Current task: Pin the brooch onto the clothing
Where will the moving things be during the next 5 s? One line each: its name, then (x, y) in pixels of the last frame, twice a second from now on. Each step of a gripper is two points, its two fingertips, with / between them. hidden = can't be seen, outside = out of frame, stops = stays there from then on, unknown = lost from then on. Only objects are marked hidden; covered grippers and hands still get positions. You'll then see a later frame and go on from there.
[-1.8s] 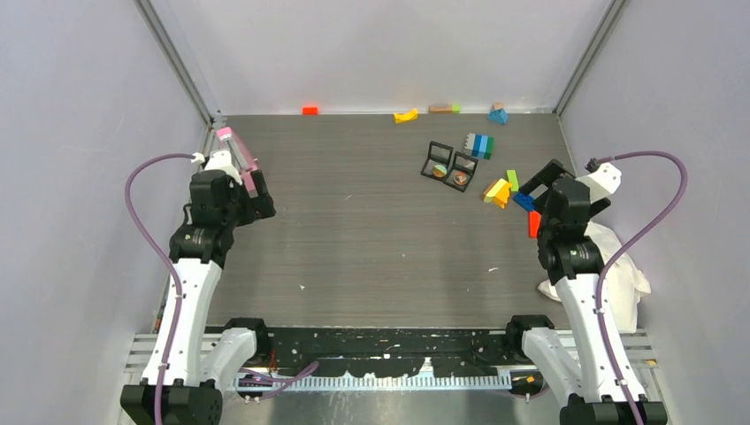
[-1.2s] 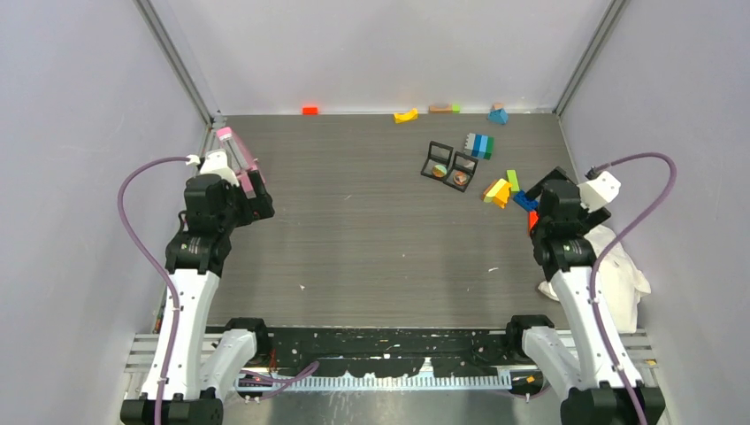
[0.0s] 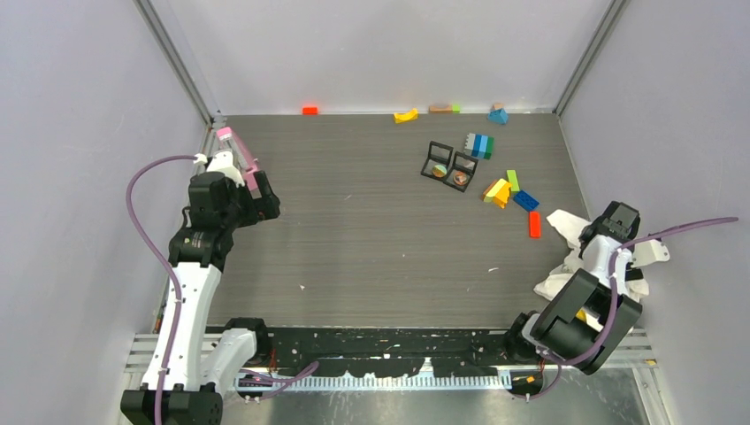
white floral T-shirt: (592, 268) (588, 263) (565, 196) (510, 154) (425, 137) (376, 174) (387, 212) (389, 215) (389, 215) (389, 215) (379, 213)
robot's left gripper: (241, 207)/(277, 199) (242, 207)/(278, 199) (247, 206)/(282, 200) (254, 205)/(288, 200) (266, 203)/(298, 203) (264, 198)/(297, 197) (290, 238)/(313, 228) (323, 262)/(347, 253) (349, 258)/(373, 252) (367, 251)/(379, 248) (346, 238)/(347, 238)
robot's right gripper: (595, 260)/(601, 282) (593, 244)/(594, 245) (583, 160)/(583, 161) (586, 80)/(586, 81) (438, 68)/(439, 68) (378, 131)/(379, 131) (409, 199)/(441, 201) (421, 242)/(450, 248) (415, 241)/(437, 246) (422, 243)/(435, 246) (434, 215)/(434, 215)

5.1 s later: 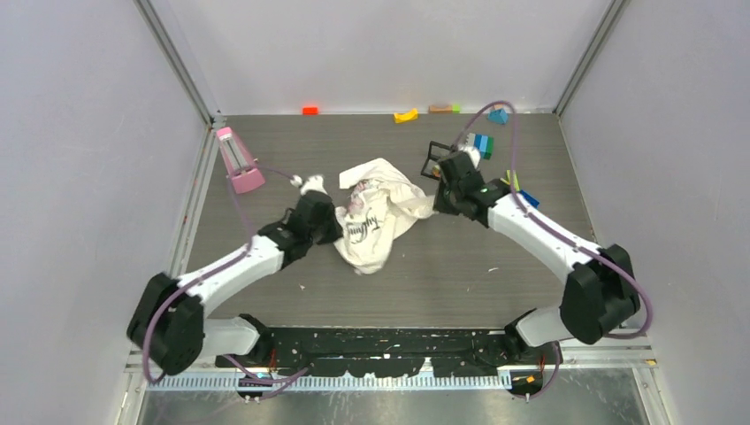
white floral T-shirt: (377, 212) (373, 178) (390, 189) (400, 214) (401, 246) (404, 247) (404, 247) (404, 247) (404, 241) (400, 226) (398, 221)
robot's left gripper: (338, 227)/(339, 227) (240, 155)/(242, 155) (252, 167)/(253, 167) (250, 179)/(251, 179) (277, 157)/(285, 157) (300, 197)/(332, 195) (330, 276)/(360, 278) (330, 273)/(341, 273) (328, 252)/(335, 251) (331, 199)/(336, 198) (325, 206)/(350, 207)
robot's right gripper: (439, 204)/(439, 204) (524, 120)/(524, 120) (562, 150)/(562, 150) (593, 175)/(593, 175) (578, 180)/(578, 180) (529, 204)/(529, 204) (519, 209)/(519, 209) (513, 212)/(513, 212) (506, 212)/(506, 212) (494, 214)/(494, 214) (497, 213)/(497, 213)

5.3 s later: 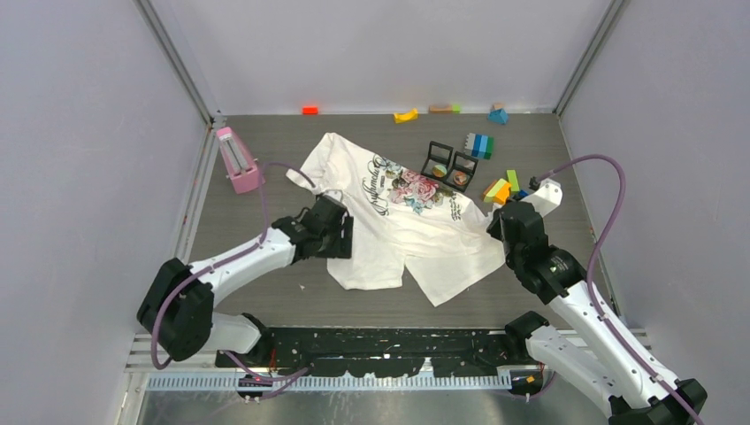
white floral T-shirt: (398, 221) (398, 221) (398, 221) (398, 221) (398, 221) (398, 221) (398, 221) (400, 219) (402, 215) (409, 169) (353, 184)
robot's left gripper: (323, 249)/(348, 250) (328, 277)/(347, 276) (338, 272)/(339, 272) (321, 266)/(344, 269) (320, 278)/(342, 277) (323, 280)/(340, 279) (319, 286)/(336, 285) (333, 287)/(334, 287) (333, 243)/(334, 243) (249, 88)/(251, 88) (126, 86)/(128, 86)
robot's right gripper: (499, 212)/(499, 212) (497, 213)/(497, 213) (496, 213)/(496, 213) (495, 214)/(495, 214) (495, 214)/(495, 214) (495, 214)/(495, 214) (495, 214)/(495, 214) (495, 214)/(495, 214) (497, 207)/(497, 207) (532, 93)/(532, 93) (612, 95)/(612, 95)

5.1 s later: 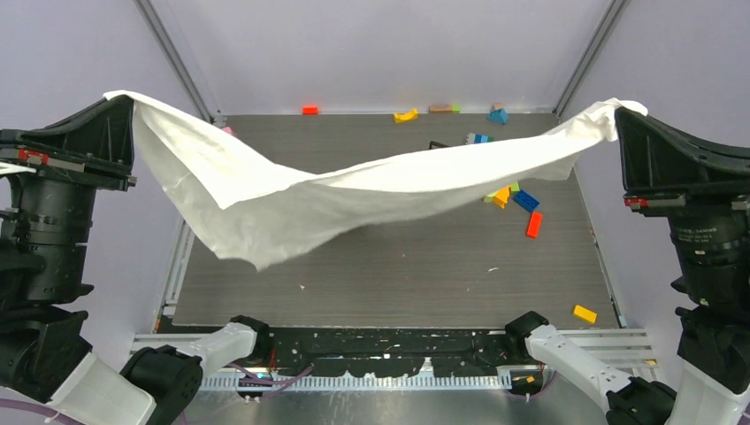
white floral T-shirt: (346, 187) (378, 244) (356, 184) (346, 123) (350, 231) (355, 235) stops
robot's left gripper: (127, 87)/(128, 87) (249, 59)/(250, 59) (219, 36)/(220, 36) (184, 103)/(186, 103) (249, 290)/(280, 274) (241, 272)/(274, 255) (247, 252)/(280, 236) (261, 228)/(290, 211) (264, 220)/(292, 204) (250, 215)/(283, 205) (247, 217)/(280, 207)
robot's right gripper: (620, 99)/(620, 99) (538, 89)/(538, 89) (470, 55)/(470, 55) (487, 83)/(487, 83) (471, 252)/(489, 261) (465, 241)/(487, 255) (450, 226)/(473, 240) (442, 211)/(464, 222) (444, 211)/(462, 219) (451, 221)/(458, 224) (447, 241)/(453, 245)

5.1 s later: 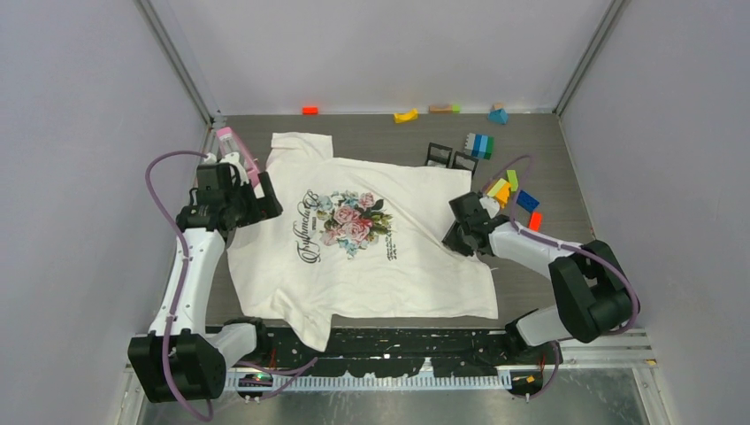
robot's left gripper: (247, 217)/(280, 207) (244, 217)/(278, 208) (241, 218)/(276, 208) (238, 219)/(273, 210) (236, 220)/(272, 211) (236, 220)/(271, 211) (234, 220)/(269, 211) (247, 217)/(280, 207) (292, 227)/(313, 212) (319, 236)/(337, 221) (332, 240)/(343, 231)
robot's right gripper: (446, 243)/(453, 247) (450, 265)/(459, 270) (451, 216)/(471, 223) (441, 181)/(460, 184) (431, 165)/(449, 167) (431, 169)/(449, 171) (433, 169)/(447, 170) (431, 162)/(445, 164) (396, 197)/(410, 192) (350, 239)/(361, 229) (346, 243)/(357, 232)

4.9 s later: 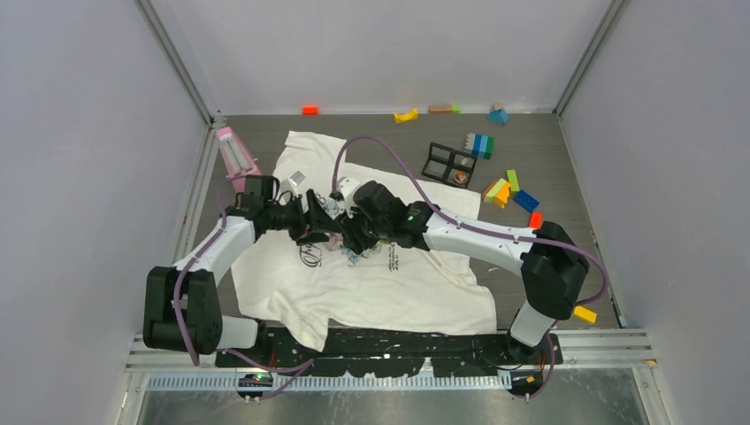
robot's left gripper: (329, 238)/(341, 229) (340, 241)/(347, 236) (349, 237)/(349, 237) (344, 237)/(344, 237) (342, 234)/(343, 234) (342, 234)/(343, 233) (340, 231)/(340, 231) (319, 241)/(336, 227) (305, 247)/(328, 233) (286, 221)/(317, 215) (272, 223)/(306, 222)
robot's right gripper: (346, 243)/(357, 232) (345, 244)/(356, 232) (348, 244)/(358, 232) (348, 243)/(365, 224) (344, 254)/(355, 237) (340, 241)/(347, 229) (343, 234)/(345, 229) (370, 217)/(370, 217) (390, 205)/(399, 202) (380, 207)/(389, 207) (373, 198)/(380, 198)

